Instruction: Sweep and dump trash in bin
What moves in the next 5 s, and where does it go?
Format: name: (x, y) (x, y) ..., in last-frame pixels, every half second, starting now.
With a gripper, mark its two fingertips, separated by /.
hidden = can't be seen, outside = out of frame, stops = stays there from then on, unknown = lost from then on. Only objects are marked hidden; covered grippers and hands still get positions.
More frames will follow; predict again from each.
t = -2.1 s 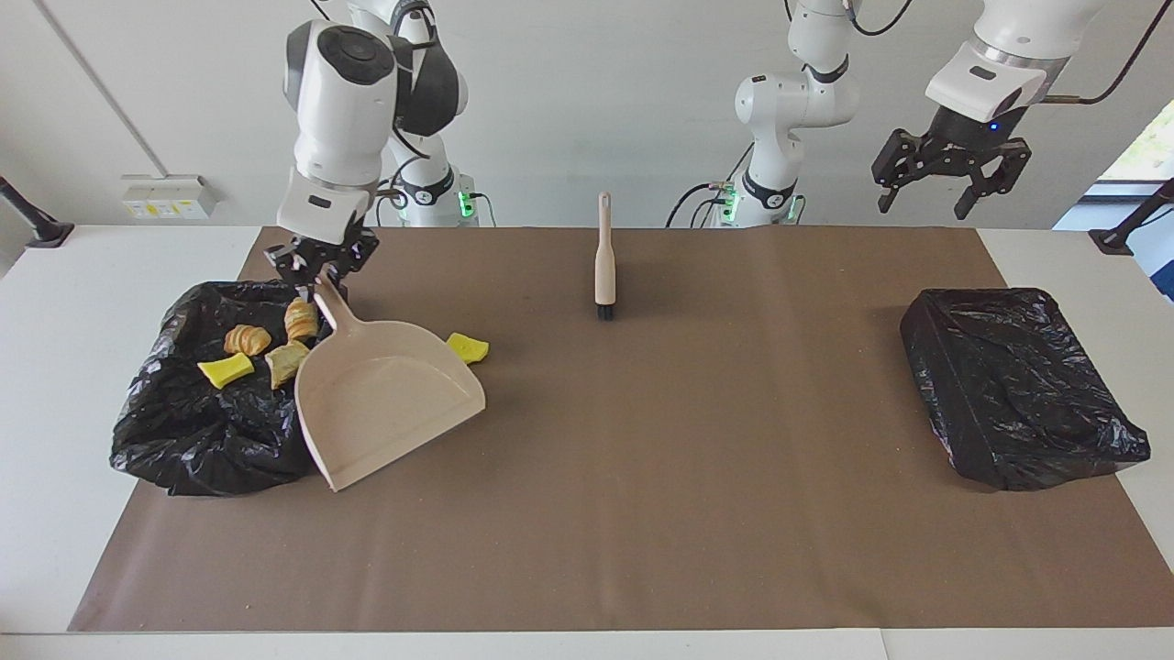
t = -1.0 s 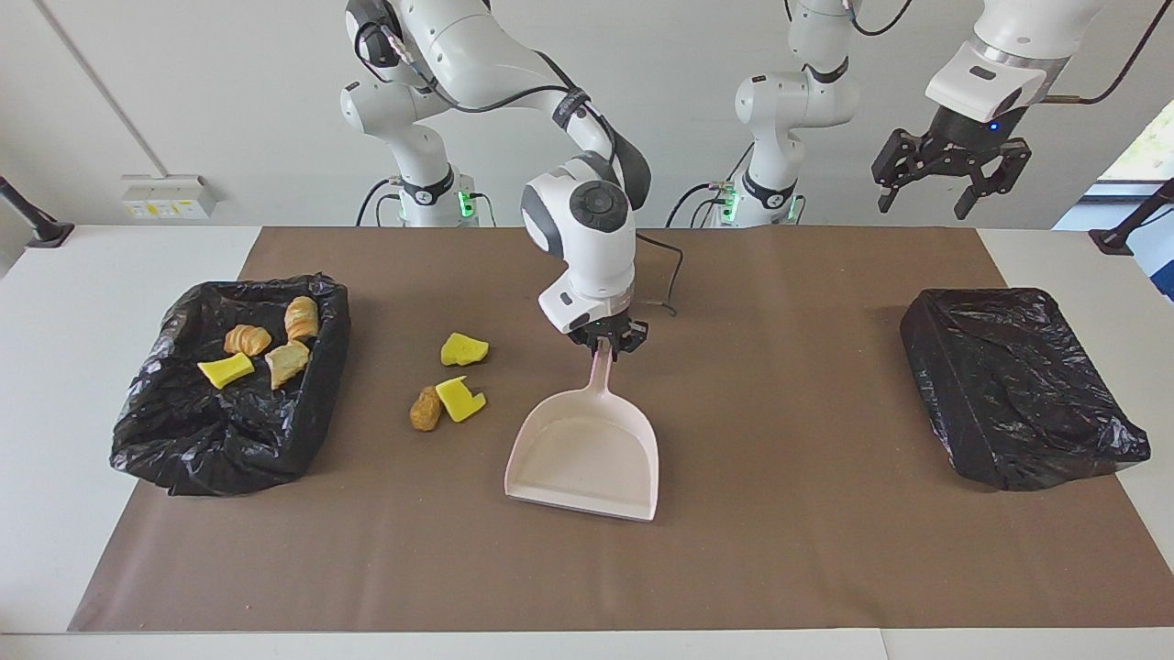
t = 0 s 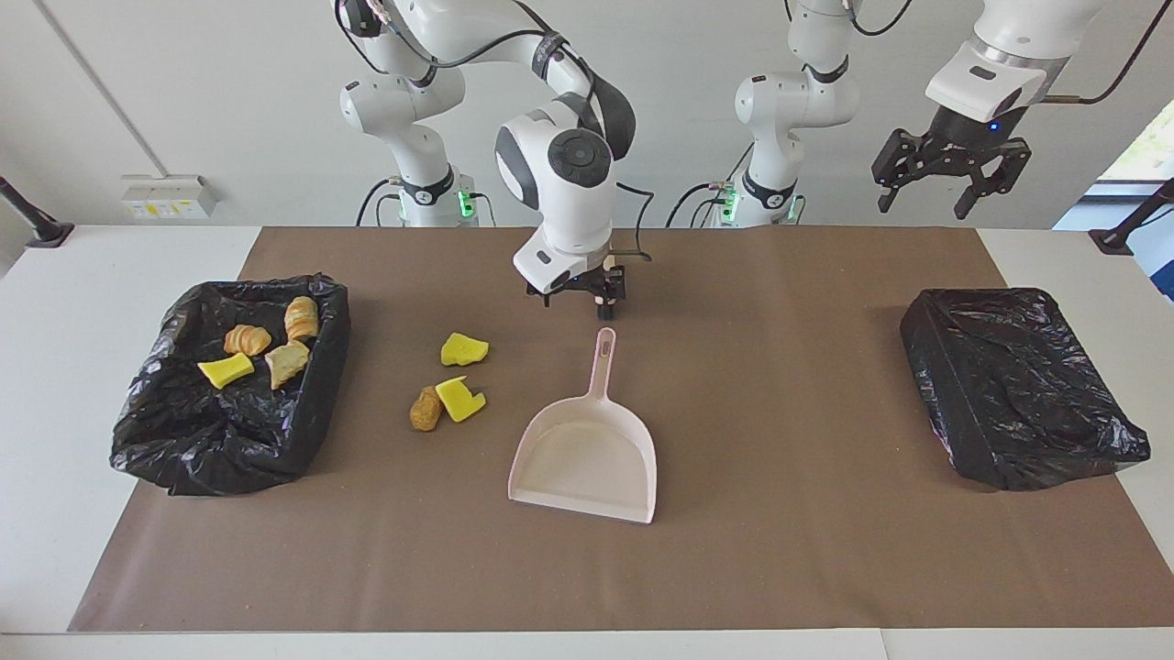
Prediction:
pink dustpan: (585, 446) (585, 446) (585, 446) (585, 446) (585, 446) (585, 446) (586, 449) (589, 447) (595, 423) (602, 393) (600, 385)
beige brush with black bristles: (604, 259) (604, 259) (604, 259) (604, 259) (604, 259) hidden hidden (537, 276) (483, 296) (417, 325) (409, 339)
robot's left gripper: (888, 207)/(960, 212) (887, 207)/(959, 212) (797, 237)/(866, 249) (672, 310)/(731, 322) (592, 357)/(645, 365) (575, 364)/(624, 371) (593, 372)/(610, 374) (624, 360)/(640, 366) (661, 350)/(672, 362) (669, 339)/(676, 352) (662, 322)/(668, 335)
robot's right gripper: (550, 304)/(602, 307) (577, 238)/(624, 240) (571, 212)/(614, 214) (580, 220)/(622, 222) (590, 224)/(620, 225) (599, 227)/(611, 227) (574, 235)/(586, 236) (522, 236)/(535, 237) (456, 259)/(469, 260) (395, 286)/(409, 286) (383, 320)/(398, 320)

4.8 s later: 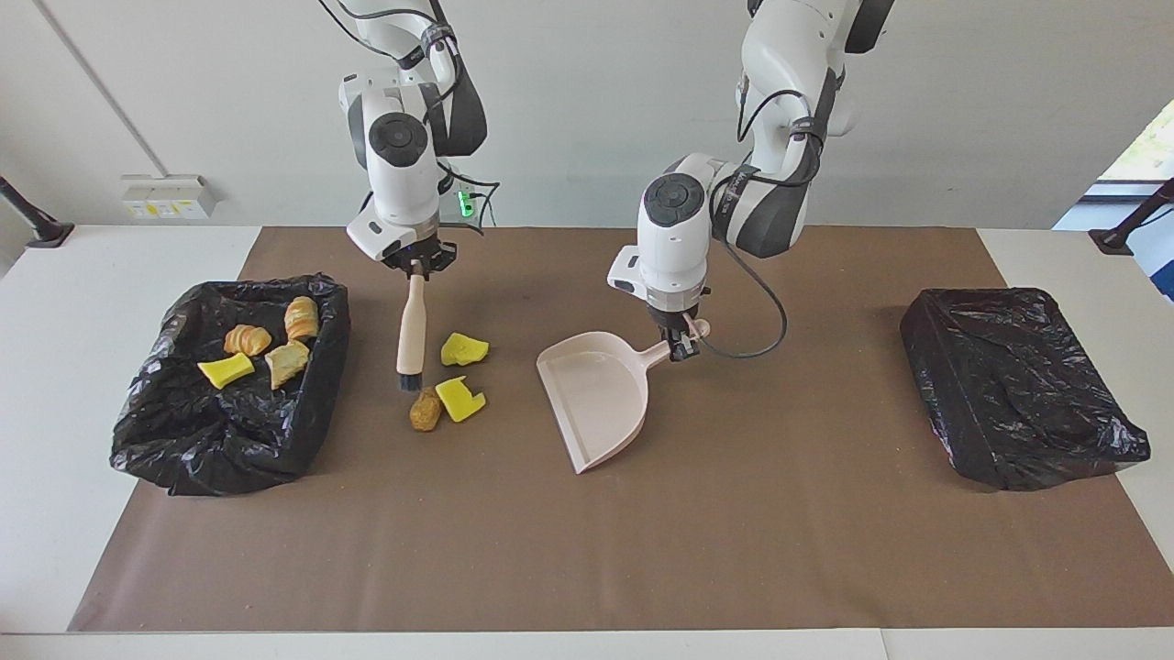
pink dustpan: (602, 392) (598, 373) (598, 361) (598, 361) (598, 361) (607, 349) (611, 335) (611, 332) (611, 330) (611, 333) (620, 346)
beige brush with black bristles: (413, 328) (402, 359) (479, 362) (556, 327) (490, 305) (478, 280) (499, 280) (551, 285) (577, 288) (558, 288) (529, 280)
yellow sponge piece: (464, 348) (464, 348) (494, 332) (519, 316) (519, 315) (519, 315) (530, 316) (574, 318) (597, 320) (586, 324) (583, 335)
notched yellow sponge piece: (459, 398) (459, 398) (524, 370) (587, 343) (587, 341) (596, 330) (605, 318) (619, 320) (626, 321) (620, 322) (625, 331)
brown bread roll: (426, 409) (426, 409) (502, 384) (589, 374) (589, 372) (592, 360) (598, 346) (608, 345) (613, 345) (612, 350) (622, 364)
robot's left gripper: (661, 324)/(667, 337) (663, 323)/(669, 336) (664, 324)/(669, 337) (664, 326)/(670, 339) (665, 325)/(671, 338) (676, 323)/(679, 336) (679, 309)/(681, 322) (679, 308)/(682, 321) (680, 309)/(682, 322) (679, 310)/(682, 323) (691, 318)/(694, 331)
robot's right gripper: (378, 310)/(393, 311) (403, 323)/(416, 323) (480, 309)/(493, 308) (547, 277)/(559, 276) (493, 250)/(507, 251) (486, 224)/(498, 228) (508, 238)/(519, 241) (558, 242)/(569, 244) (575, 240)/(587, 239) (538, 244)/(550, 243) (514, 236)/(526, 236)

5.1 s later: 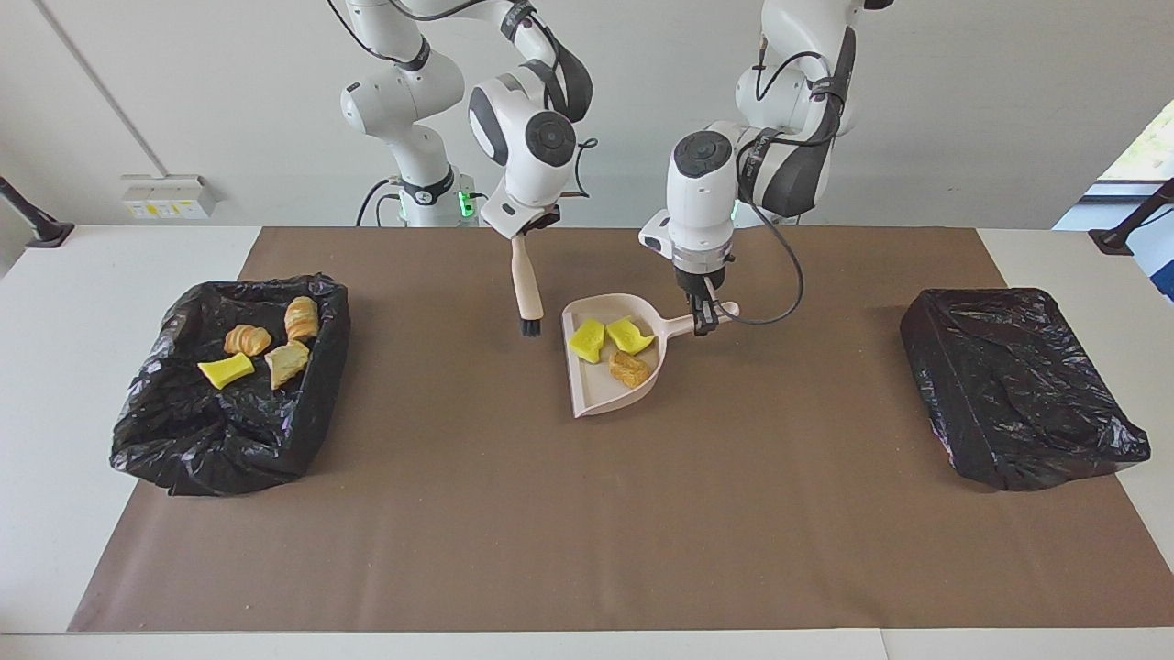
pink dustpan: (624, 350) (722, 374) (849, 394) (1020, 371) (1090, 351) (1100, 344) (1115, 326) (1120, 304) (1125, 297) (1121, 295) (1106, 299)
beige brush with black bristles: (525, 277) (533, 266) (566, 255) (576, 262) stops
yellow sponge piece: (587, 339) (682, 360) (803, 379) (968, 358) (1028, 338) (1026, 334) (1018, 330) (1018, 328) (1020, 330) (1020, 331) (1014, 342)
notched yellow sponge piece: (629, 335) (727, 356) (851, 376) (1013, 348) (1078, 328) (1085, 324) (1091, 311) (1088, 297) (1086, 297) (1054, 304) (1023, 325)
brown bread roll: (627, 368) (735, 392) (869, 414) (1044, 383) (1100, 360) (1080, 359) (1042, 372) (1031, 394) stops
robot's left gripper: (699, 321)/(703, 334) (784, 341)/(792, 355) (950, 344)/(964, 358) (1117, 296)/(1139, 307) outside outside outside outside outside outside outside
robot's right gripper: (510, 232)/(522, 232) (519, 214)/(532, 215) (566, 214)/(578, 215) (572, 226)/(583, 227) (568, 231)/(588, 233) (559, 243)/(603, 246) (518, 247)/(569, 254) (445, 232)/(501, 240) (357, 205)/(418, 211) (275, 180)/(334, 186) (268, 189)/(332, 190)

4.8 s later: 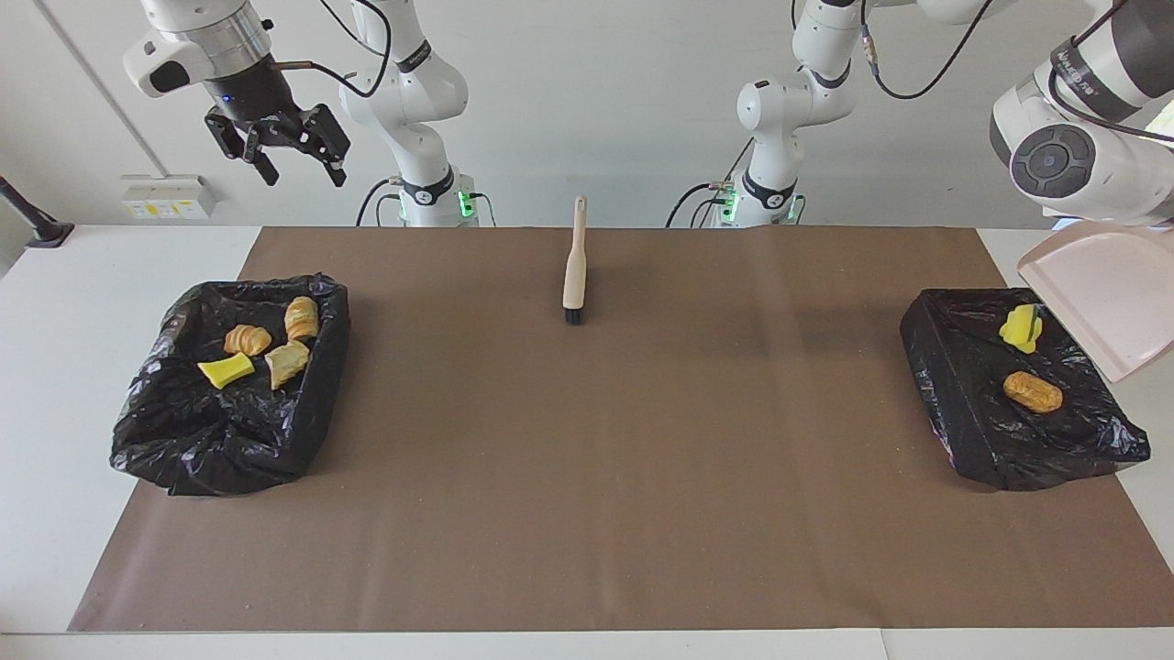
pink dustpan: (1115, 295) (1097, 302) (1004, 336) (873, 375) (750, 411) (674, 437) (631, 448) (606, 451) (597, 447) stops
robot's left gripper: outside outside (1073, 266)/(1091, 280) (873, 307)/(892, 317) (720, 342)/(738, 348) (638, 358)/(656, 359) (588, 375)/(605, 374) (572, 370)/(598, 369) (569, 361)/(621, 363) (659, 343)/(717, 347) (795, 297)/(864, 304)
robot's right gripper: (276, 181)/(338, 182) (252, 190)/(317, 192) (248, 190)/(313, 192) (250, 198)/(317, 201) stops

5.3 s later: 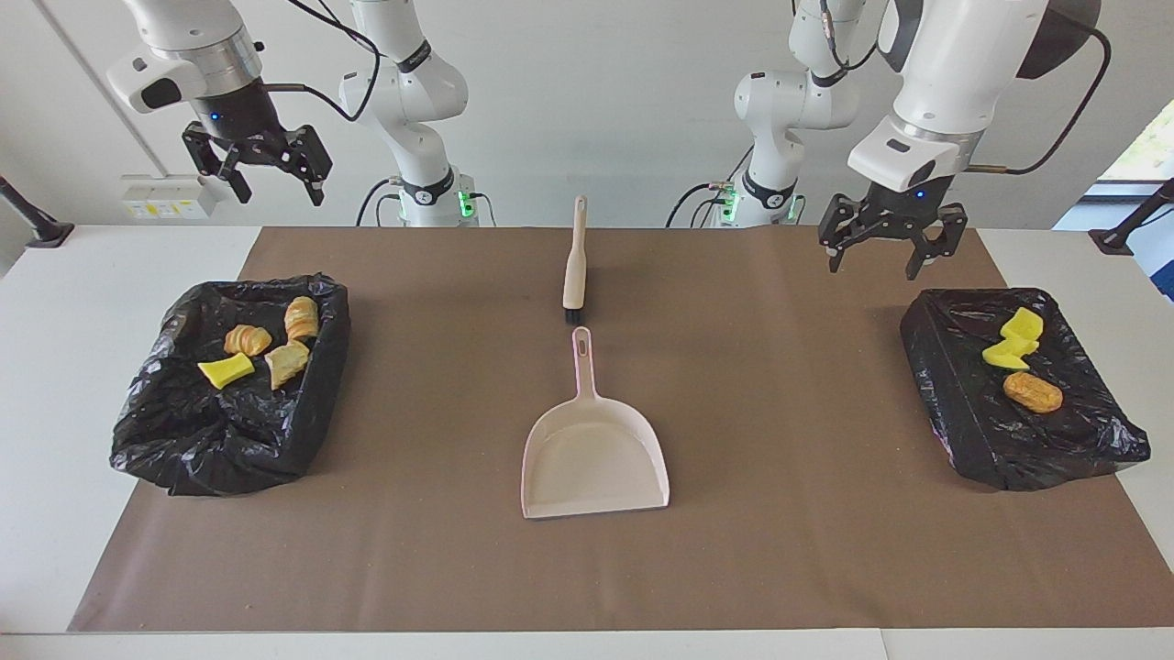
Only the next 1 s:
robot's left gripper: (840, 267)/(912, 272) (886, 221)/(957, 229) (892, 216)/(963, 224)

